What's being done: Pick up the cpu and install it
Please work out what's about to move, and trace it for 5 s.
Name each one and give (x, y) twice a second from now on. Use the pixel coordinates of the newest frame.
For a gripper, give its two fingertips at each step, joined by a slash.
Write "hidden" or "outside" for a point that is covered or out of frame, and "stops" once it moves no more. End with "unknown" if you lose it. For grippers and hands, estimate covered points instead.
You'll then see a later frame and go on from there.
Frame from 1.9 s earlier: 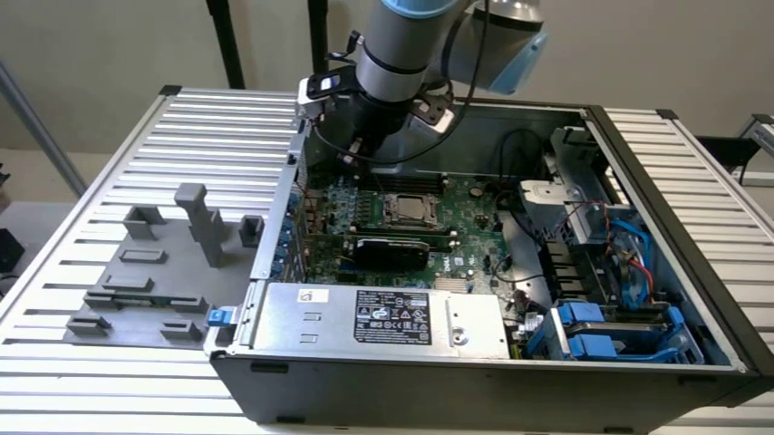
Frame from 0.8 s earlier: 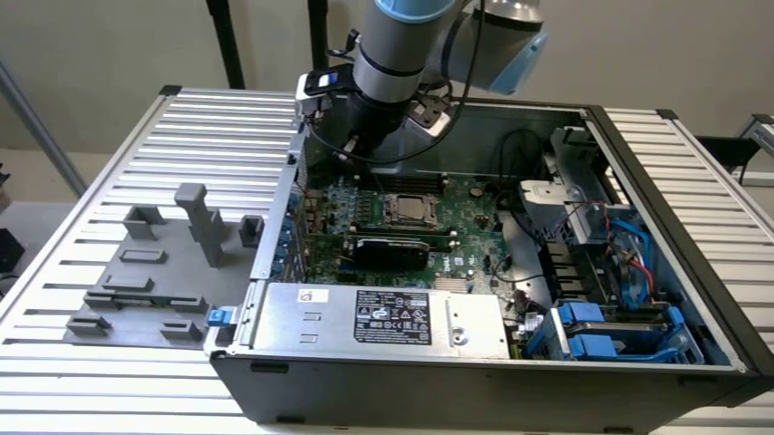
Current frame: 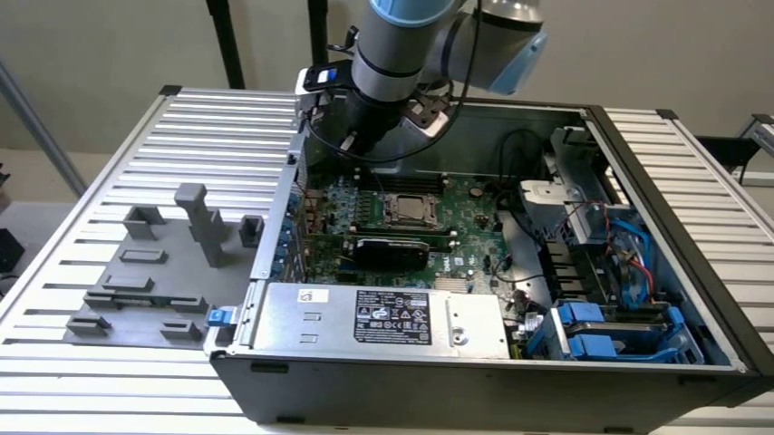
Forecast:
thin metal CPU socket lever: (377, 181) (379, 181) (381, 180) (385, 179) (392, 180) (398, 181) stops
gripper: (358, 161)/(358, 160) (359, 160)/(359, 159) (363, 161)/(363, 161) (375, 162)/(375, 161) (390, 162)/(390, 162) (396, 163)/(396, 162) (395, 166)/(395, 166) (394, 170)/(394, 170) (391, 175)/(391, 174) (389, 179)/(390, 179) (389, 182)/(389, 182)

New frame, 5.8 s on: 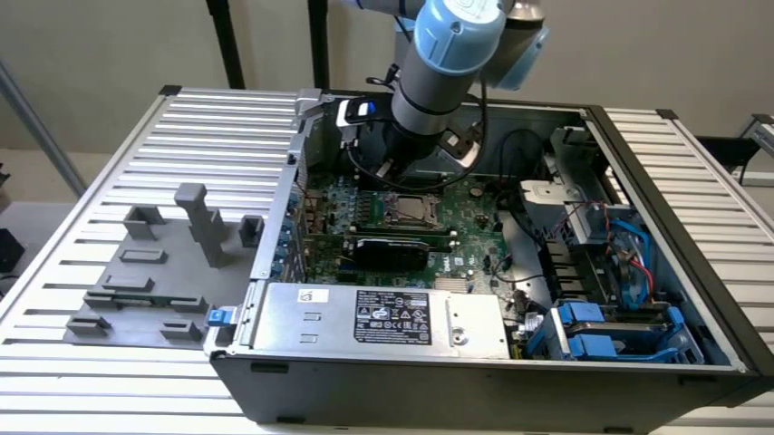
gripper: (389, 183)/(389, 182) (390, 184)/(390, 183) (393, 184)/(393, 184) (397, 184)/(397, 184) (401, 185)/(401, 184) (405, 185)/(405, 185) (409, 186)/(409, 186) (412, 188)/(412, 187) stops

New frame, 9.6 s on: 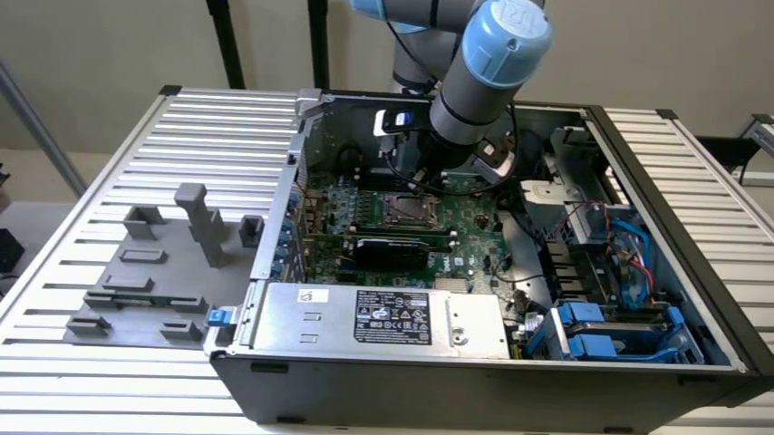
gripper: (417, 190)/(417, 190) (417, 190)/(417, 190) (418, 193)/(419, 193) (420, 197)/(420, 197) (418, 200)/(418, 199) (412, 200)/(412, 200) (408, 201)/(408, 201) (404, 204)/(404, 203) (398, 206)/(398, 206) (393, 206)/(393, 206) (388, 209)/(388, 208)

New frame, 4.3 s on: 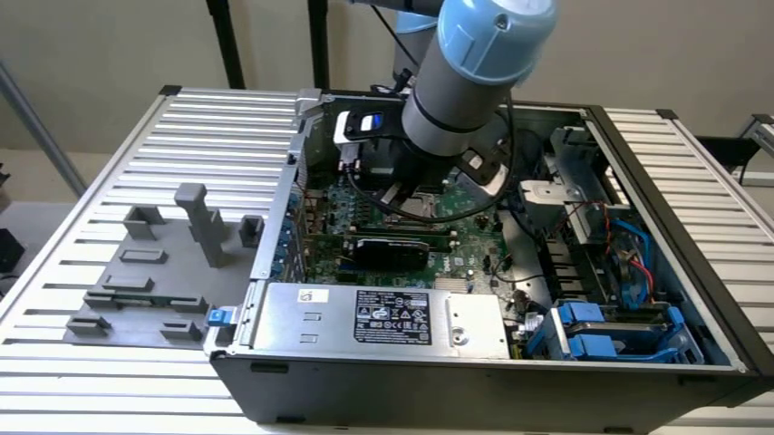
gripper: (394, 206)/(395, 206) (390, 207)/(390, 207) (387, 210)/(387, 210) (385, 214)/(385, 213) (380, 217)/(380, 217) stops

